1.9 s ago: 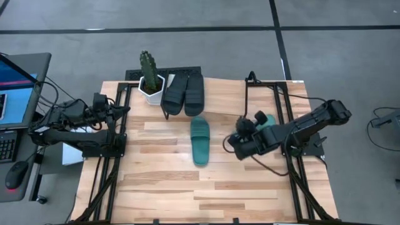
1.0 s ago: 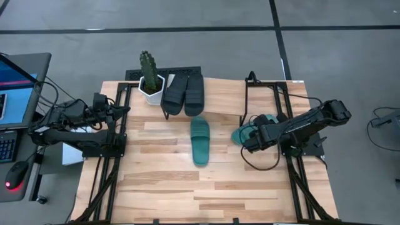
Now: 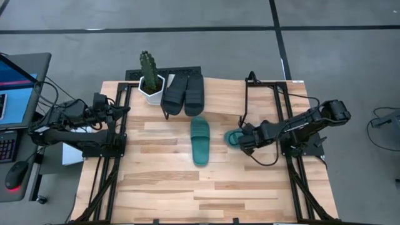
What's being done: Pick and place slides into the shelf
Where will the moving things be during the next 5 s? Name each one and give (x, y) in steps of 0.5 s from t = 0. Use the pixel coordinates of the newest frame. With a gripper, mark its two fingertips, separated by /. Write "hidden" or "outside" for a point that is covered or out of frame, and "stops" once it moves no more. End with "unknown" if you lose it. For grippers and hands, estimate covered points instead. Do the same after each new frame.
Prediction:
teal slide sandal: (249, 136) (243, 141) (236, 145) (234, 146) stops
robot's right gripper: (253, 138)/(253, 138) (233, 149)/(233, 149) (235, 147)/(235, 147) (262, 141)/(262, 141) (261, 147)/(261, 147) (248, 164)/(248, 164) (243, 170)/(243, 170) (240, 174)/(240, 174) (233, 168)/(233, 166) (230, 169)/(230, 166) (238, 166)/(238, 157)

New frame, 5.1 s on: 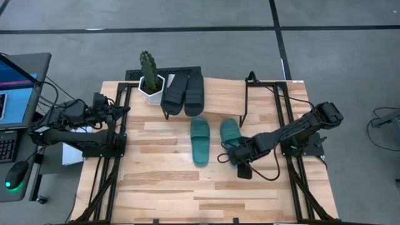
teal slide sandal: (233, 144) (233, 144) (233, 144) (233, 143) (229, 148) (233, 157) (237, 162) (236, 163) (233, 151) (225, 126) (226, 101)
robot's right gripper: (238, 166)/(238, 158) (238, 170)/(238, 164) (237, 168)/(237, 163) (237, 166)/(237, 165) (232, 170)/(232, 170) (237, 177)/(237, 176) (235, 184)/(235, 184) (240, 189)/(240, 189) (241, 177)/(241, 177) (227, 150)/(227, 150) (222, 114)/(222, 114)

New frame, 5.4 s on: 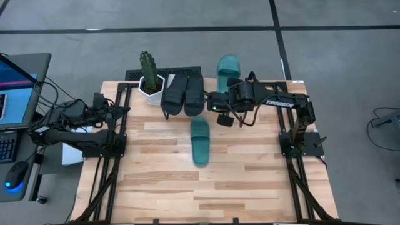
teal slide sandal: (227, 81) (223, 84) (219, 88) (216, 90) (214, 92) stops
robot's right gripper: (225, 101)/(225, 101) (220, 106)/(220, 106) (219, 106)/(219, 106) (216, 108)/(216, 108) (213, 111)/(213, 111) (211, 113)/(211, 113) (211, 114)/(211, 113) (211, 117)/(211, 114) (209, 119)/(209, 113) (205, 137)/(204, 129) (206, 157)/(206, 151)

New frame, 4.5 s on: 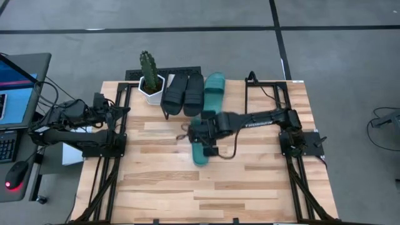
teal slide sandal: (200, 141) (200, 141) (200, 141) (200, 141) (200, 141) (200, 141) (200, 141) (200, 141) (202, 144) (204, 147) (205, 149)
robot's right gripper: (205, 137)/(204, 129) (206, 157)/(206, 151) (204, 165)/(203, 160) (199, 170)/(198, 164) (200, 169)/(199, 164) (202, 168)/(200, 163) (200, 172)/(199, 168) (200, 171)/(200, 171) (205, 171)/(205, 171) (209, 174)/(209, 174) (208, 174)/(208, 171)

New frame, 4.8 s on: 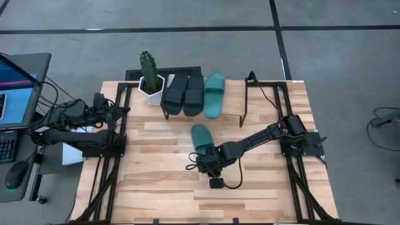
teal slide sandal: (205, 149) (205, 149) (204, 149) (205, 149) (205, 149) (215, 155) (222, 162) (222, 169) (223, 169) (223, 161) (224, 125)
robot's right gripper: (209, 174)/(208, 172) (213, 173)/(212, 170) (213, 177)/(213, 172) (211, 174)/(211, 169) (212, 170)/(212, 169) (220, 179)/(220, 179) (226, 186)/(226, 186) (224, 189)/(224, 189) (225, 200)/(225, 200) (230, 191)/(230, 191) (222, 155)/(222, 155)

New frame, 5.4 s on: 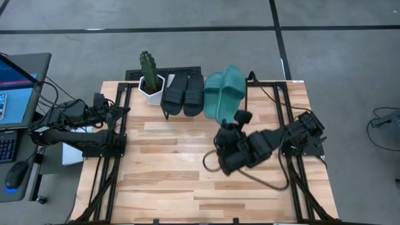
teal slide sandal: (230, 96) (230, 93) (231, 89) (233, 87) (237, 88) (235, 91) stops
robot's right gripper: (222, 124)/(222, 124) (235, 113)/(235, 113) (232, 101)/(232, 101) (226, 100)/(226, 100) (229, 104)/(229, 104) (230, 110)/(230, 110) (229, 116)/(229, 116) (229, 118)/(229, 118) (229, 120)/(230, 116) (231, 115)/(232, 110) (246, 101)/(246, 101)

